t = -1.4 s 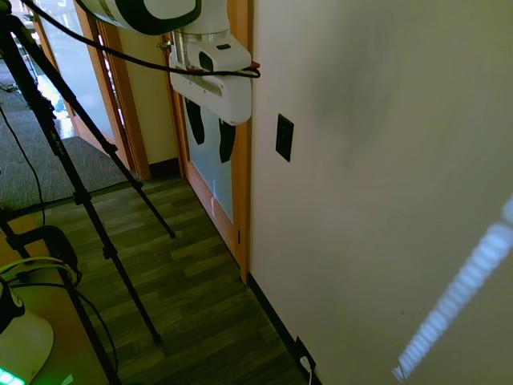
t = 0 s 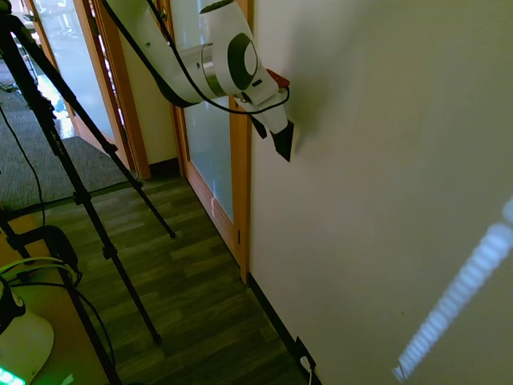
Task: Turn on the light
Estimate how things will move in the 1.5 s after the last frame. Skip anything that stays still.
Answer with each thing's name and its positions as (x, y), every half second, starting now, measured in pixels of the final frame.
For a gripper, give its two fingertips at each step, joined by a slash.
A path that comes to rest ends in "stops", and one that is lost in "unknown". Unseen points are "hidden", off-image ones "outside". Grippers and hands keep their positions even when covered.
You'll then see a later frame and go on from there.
robot gripper: (264, 138)/(285, 156) (272, 141)/(285, 152) (280, 145)/(285, 148) (281, 146)/(283, 148)

